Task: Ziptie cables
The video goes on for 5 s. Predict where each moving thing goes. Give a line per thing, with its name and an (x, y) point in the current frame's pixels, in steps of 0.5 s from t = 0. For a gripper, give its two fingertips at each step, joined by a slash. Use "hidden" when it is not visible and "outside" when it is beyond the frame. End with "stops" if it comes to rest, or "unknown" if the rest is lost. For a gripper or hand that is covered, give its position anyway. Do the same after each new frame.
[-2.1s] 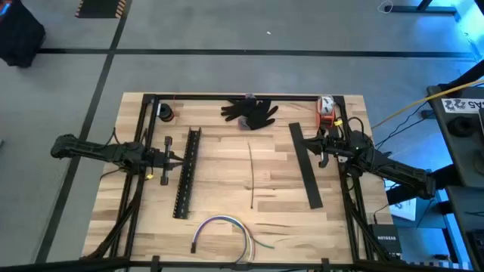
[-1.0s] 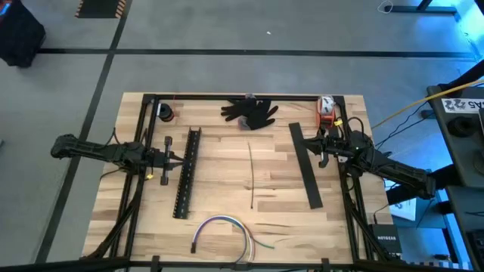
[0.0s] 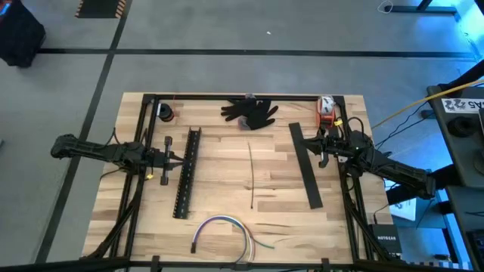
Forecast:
robot's left gripper: (190, 163)/(190, 163) (190, 163)/(190, 163) (190, 163)/(190, 163) (190, 161)/(190, 161) (182, 134)/(182, 134) (212, 136)/(212, 136) (251, 150)/(251, 150) (264, 161)/(265, 161) (253, 153)/(258, 158) (249, 151)/(253, 154) (248, 150)/(251, 153)

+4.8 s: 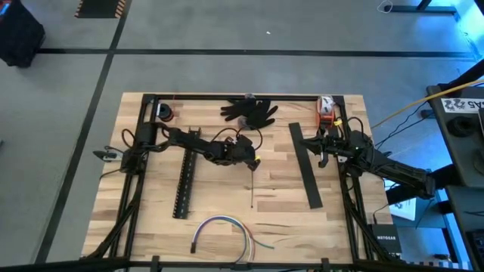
black zip tie: (252, 175) (254, 167) (257, 159) (265, 154) (274, 149) (275, 146) (276, 144) (278, 141) (279, 139) (276, 140) (272, 139)
robot's left gripper: (247, 149)/(252, 153) (251, 153)/(251, 153) (268, 153)/(268, 153) (279, 148)/(279, 148) (283, 145)/(283, 145) (285, 142)/(285, 142) (285, 140)/(285, 140) (286, 140)/(286, 140) (286, 137)/(286, 137) (286, 137)/(286, 137) (258, 128)/(260, 133)
robot's right gripper: (299, 142)/(299, 142) (299, 142)/(299, 142) (299, 142)/(299, 142) (300, 142)/(300, 142) (301, 140)/(301, 140) (299, 142)/(299, 142) (283, 147)/(282, 150) (281, 144)/(276, 141) (276, 151)/(272, 141) (268, 146)/(267, 143) (273, 141)/(273, 140)

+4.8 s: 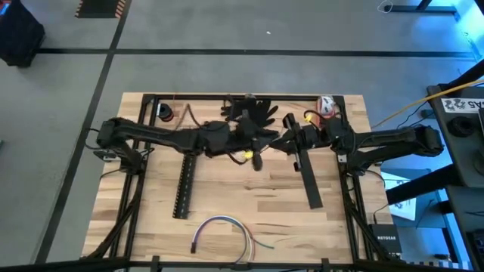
robot's left gripper: (277, 132)/(278, 134) (243, 139)/(247, 142) (246, 132)/(250, 131) (247, 125)/(251, 121) (253, 121)/(257, 117) (258, 123)/(261, 120) (256, 122)/(259, 118) (256, 123)/(260, 118) (258, 121)/(261, 118) (258, 118)/(259, 117) (259, 114)/(259, 114)
robot's right gripper: (270, 145)/(270, 144) (271, 131)/(271, 131) (270, 129)/(270, 129) (269, 138)/(269, 138) (268, 140)/(268, 140) (267, 137)/(267, 137) (268, 138)/(268, 138) (266, 145)/(266, 145) (265, 144)/(265, 143) (265, 145)/(265, 145) (267, 157)/(267, 157)

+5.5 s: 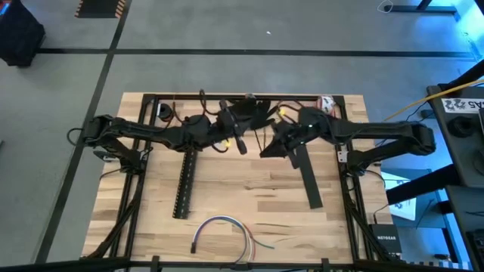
black zip tie: (261, 144) (256, 144) (256, 144) (256, 144) (256, 144) (256, 143) (255, 142) (254, 142) (253, 142) (253, 140) (251, 137)
robot's left gripper: (257, 115)/(257, 115) (255, 123)/(255, 123) (255, 123)/(255, 123) (255, 123)/(255, 123) (255, 124)/(255, 124) (255, 128)/(255, 128) stops
robot's right gripper: (261, 157)/(261, 157) (259, 159)/(259, 159) (260, 161)/(260, 161) (260, 160)/(260, 160) (259, 160)/(259, 160) (260, 160)/(260, 160) (259, 159)/(259, 159) (258, 153)/(258, 153) (255, 151)/(255, 151) (256, 149)/(255, 148) (263, 149)/(260, 147)

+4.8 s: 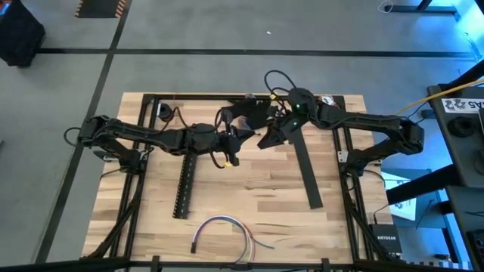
black zip tie: (253, 136) (247, 138) (246, 148) (247, 155) (247, 155) (249, 155) (249, 153) (249, 152) (250, 150) stops
robot's left gripper: (254, 132)/(254, 132) (256, 125)/(256, 125) (255, 118)/(255, 118) (255, 117)/(255, 117) (255, 115)/(255, 115) (254, 113)/(254, 113) (254, 112)/(254, 112) (254, 110)/(254, 110) (253, 109)/(254, 109) stops
robot's right gripper: (260, 148)/(259, 146) (271, 136)/(269, 133) (265, 154)/(264, 148) (258, 158)/(256, 150) (249, 160)/(248, 155) (248, 161)/(246, 157) (251, 155)/(250, 150) (249, 161)/(248, 157) (254, 152)/(254, 147) (248, 161)/(247, 157) (246, 164)/(245, 162)

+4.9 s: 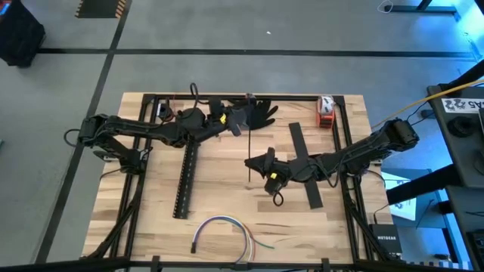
black zip tie: (250, 148) (250, 144) (253, 136) (256, 141) (257, 145) stops
robot's left gripper: (253, 106)/(253, 106) (253, 107)/(253, 107) (257, 116)/(257, 116) (258, 126)/(258, 126) (258, 122)/(258, 122) (258, 129)/(258, 129) (259, 133)/(259, 133) (259, 139)/(259, 139) (257, 139)/(257, 139) (257, 142)/(257, 142) (256, 144)/(256, 144)
robot's right gripper: (246, 164)/(245, 161) (247, 157)/(247, 157) (252, 140)/(252, 140) (256, 149)/(256, 149) (257, 156)/(257, 156) (257, 156)/(257, 156) (258, 156)/(258, 156) (260, 160)/(260, 160) (263, 151)/(263, 151) (258, 151)/(258, 151) (257, 145)/(257, 145)

